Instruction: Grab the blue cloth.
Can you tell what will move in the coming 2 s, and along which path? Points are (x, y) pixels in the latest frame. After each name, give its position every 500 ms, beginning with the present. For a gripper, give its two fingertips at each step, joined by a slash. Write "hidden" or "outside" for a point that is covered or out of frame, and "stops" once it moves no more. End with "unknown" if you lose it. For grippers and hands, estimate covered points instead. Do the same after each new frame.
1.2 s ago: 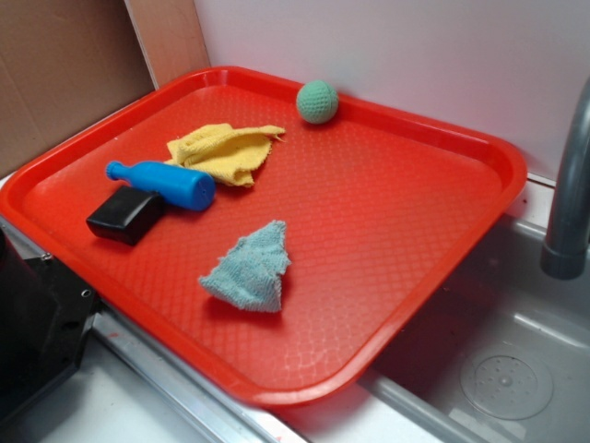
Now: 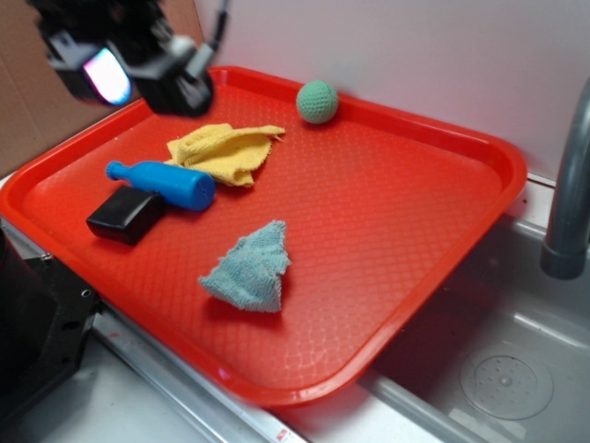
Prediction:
light blue cloth: (250, 271) (249, 272) (247, 275) (244, 279) (241, 279)
robot's right gripper: (126, 105)/(191, 111) (199, 202)/(267, 216) (233, 275)/(300, 300) (247, 296)/(300, 319) (252, 292)/(285, 306)

